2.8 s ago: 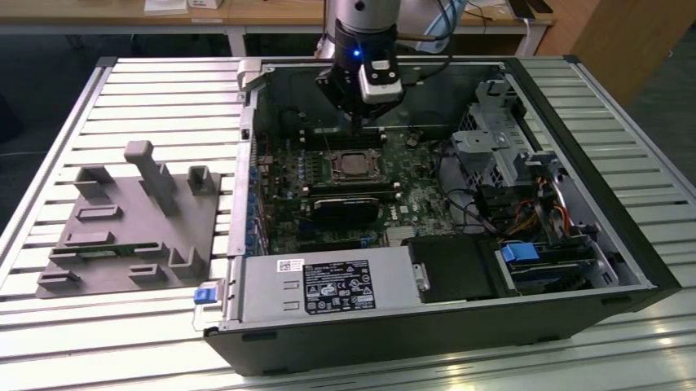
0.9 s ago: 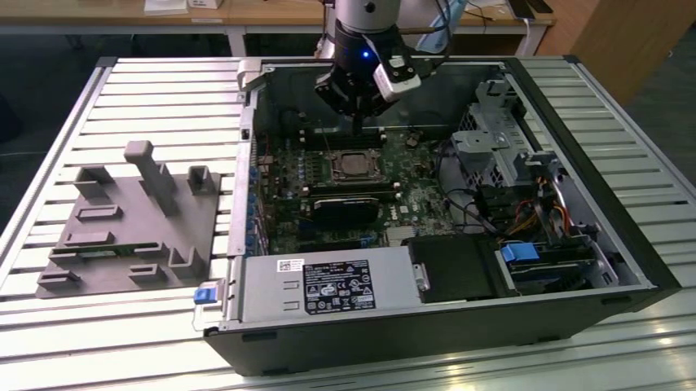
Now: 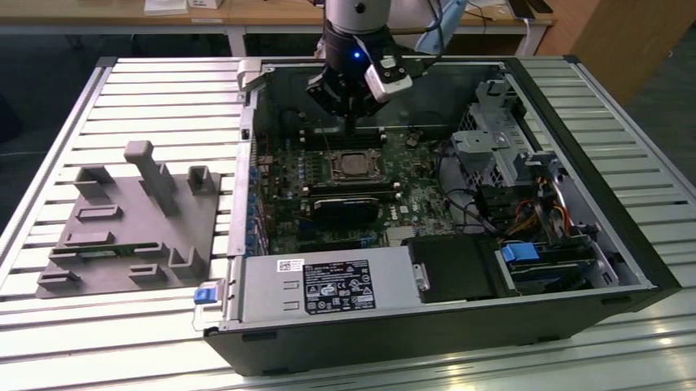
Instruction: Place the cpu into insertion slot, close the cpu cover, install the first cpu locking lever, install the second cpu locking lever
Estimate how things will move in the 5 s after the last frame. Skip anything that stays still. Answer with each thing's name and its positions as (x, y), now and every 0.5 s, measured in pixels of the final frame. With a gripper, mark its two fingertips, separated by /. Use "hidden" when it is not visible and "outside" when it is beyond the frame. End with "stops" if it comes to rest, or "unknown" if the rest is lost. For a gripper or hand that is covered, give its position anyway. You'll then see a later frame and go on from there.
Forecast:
gripper: (349, 140)/(349, 140) (346, 141)/(345, 141) (341, 142)/(341, 142) (336, 143)/(335, 143) (330, 143)/(330, 143) (324, 144)/(324, 144) (320, 144)/(320, 144) (318, 143)/(318, 143) (316, 142)/(316, 142) stops

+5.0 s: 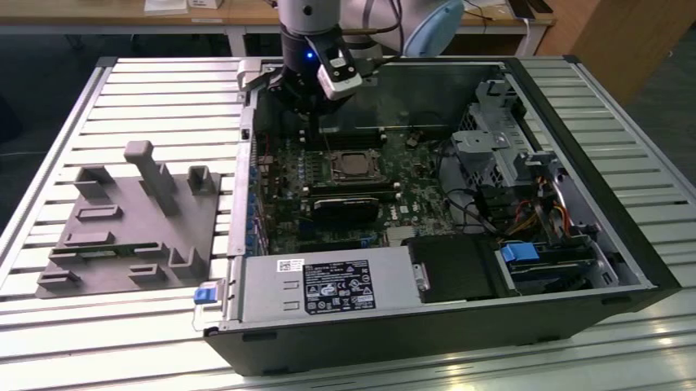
metal cpu locking lever: (326, 141) (328, 141) (330, 140) (331, 139) (334, 139) (337, 140) (341, 142) (345, 143) stops
gripper: (315, 137)/(315, 137) (315, 136)/(315, 136) (317, 136)/(317, 136) (322, 136)/(322, 136) (332, 136)/(331, 136) (343, 136)/(343, 136) (344, 134)/(344, 134) (345, 133)/(344, 133) (346, 135)/(345, 135) stops

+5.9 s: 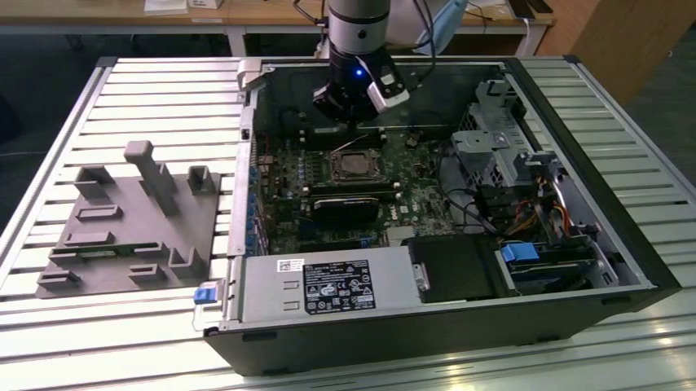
gripper: (350, 141)/(350, 141) (352, 142)/(352, 142) (354, 143)/(353, 143) (356, 143)/(355, 144) (357, 144)/(357, 144) (359, 144)/(358, 144) (360, 145)/(359, 145) (361, 146)/(360, 146) stops

